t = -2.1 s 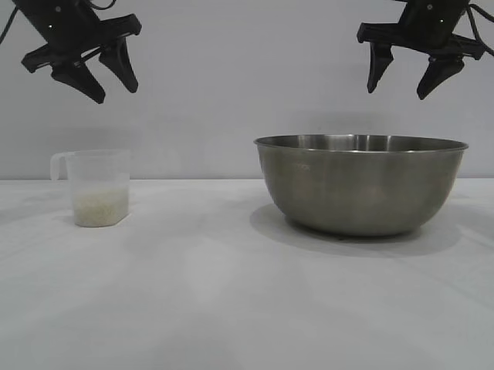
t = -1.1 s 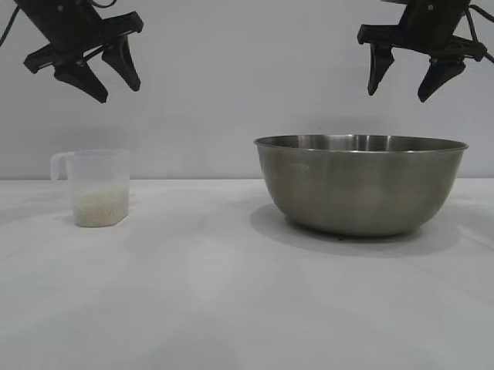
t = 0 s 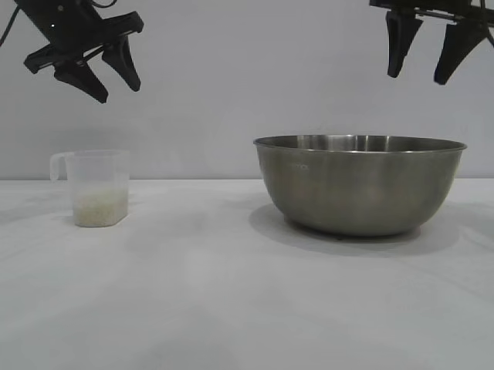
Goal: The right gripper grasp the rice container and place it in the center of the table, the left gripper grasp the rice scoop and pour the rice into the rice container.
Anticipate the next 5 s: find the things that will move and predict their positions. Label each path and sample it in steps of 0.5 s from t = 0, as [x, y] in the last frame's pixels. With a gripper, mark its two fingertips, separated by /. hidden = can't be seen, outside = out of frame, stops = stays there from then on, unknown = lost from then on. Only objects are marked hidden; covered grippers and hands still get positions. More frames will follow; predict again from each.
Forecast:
stainless steel bowl: [360, 184] [360, 184] [359, 184] [341, 185] [306, 185] [282, 186] [269, 187] stops
right gripper: [393, 76]/[440, 83] [409, 130]/[457, 138] [428, 169]/[462, 175] [425, 177]/[435, 181] [389, 173]/[400, 177] [368, 175]/[379, 179] [338, 167]/[378, 177] [350, 130]/[419, 139] [419, 69]/[472, 71] outside outside

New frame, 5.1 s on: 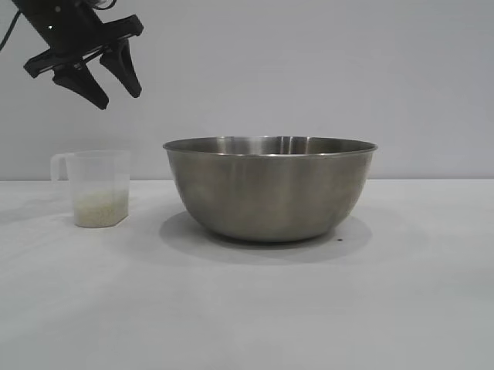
left gripper: [104, 109]/[137, 96] [104, 109]/[137, 97] [104, 110]/[137, 98] [100, 113]/[133, 102] [93, 118]/[126, 109] [72, 75]/[107, 66] [54, 30]/[90, 22] outside outside outside outside

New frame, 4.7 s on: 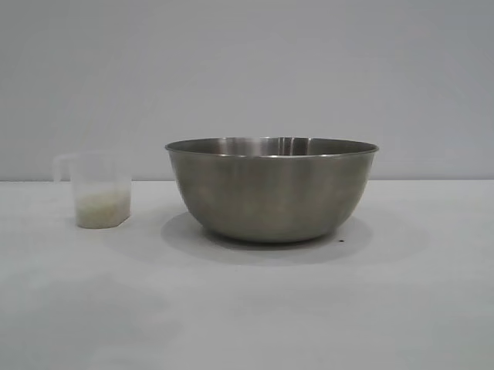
clear plastic measuring cup: [96, 187] [96, 187] [96, 187] [96, 187] [96, 187] [96, 187] [96, 187] [96, 187] [96, 187] [102, 188] [112, 187]
white rice: [100, 210] [100, 210] [100, 210] [100, 210] [100, 210] [100, 210] [100, 210] [100, 210] [100, 210] [106, 209] [115, 208]
left gripper: outside outside outside outside [28, 133]/[30, 108] [46, 146]/[37, 140] [65, 165]/[43, 174] [79, 175]/[57, 182] [76, 165]/[56, 170] [86, 163]/[70, 166] [104, 168]/[88, 169]

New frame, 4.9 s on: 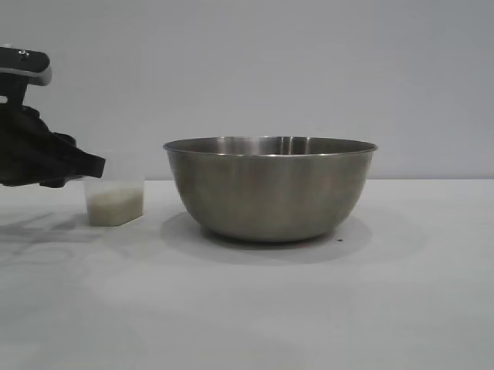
clear plastic measuring cup: [111, 187] [114, 185] [131, 136] [147, 88] [183, 66] [223, 52] [238, 56] [247, 64] [255, 73] [253, 76] [252, 79]
white rice: [114, 208] [116, 205] [133, 156] [150, 107] [184, 85] [221, 70] [234, 74] [242, 82] [249, 90] [249, 107] hidden
left gripper: [103, 168]/[84, 169] [113, 168]/[107, 167] [127, 118]/[120, 114] [142, 69]/[133, 61] [177, 37]/[171, 31] [219, 11]/[216, 6] [237, 14]/[237, 8] [250, 24]/[252, 16] [263, 34]/[267, 25] [261, 38]/[265, 29] [263, 41]/[268, 31]

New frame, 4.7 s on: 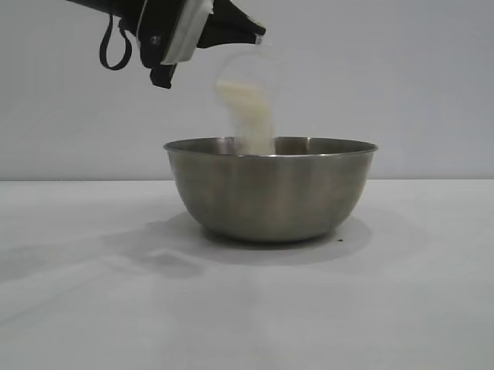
clear plastic measuring cup: [252, 78] [252, 79] [253, 81] [253, 81] [252, 80] [236, 47] [192, 50] [154, 86] [132, 143] [115, 188] [117, 188]
left gripper: [260, 40]/[265, 31] [266, 41]/[270, 31] [272, 42]/[275, 32] [276, 43]/[278, 32] [275, 40]/[277, 29] [234, 9]/[234, 3] [185, 35]/[180, 27] [158, 64]/[151, 63] [135, 121]/[129, 120] [116, 165]/[108, 164] [112, 157]/[98, 160]

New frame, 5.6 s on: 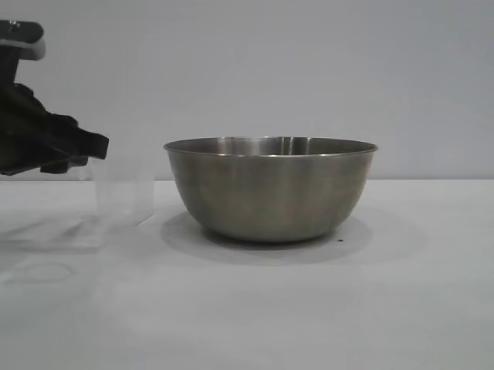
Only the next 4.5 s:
left gripper: [106, 148]/[86, 156] [58, 173]/[42, 149] [22, 191]/[8, 144] outside outside outside outside outside outside outside

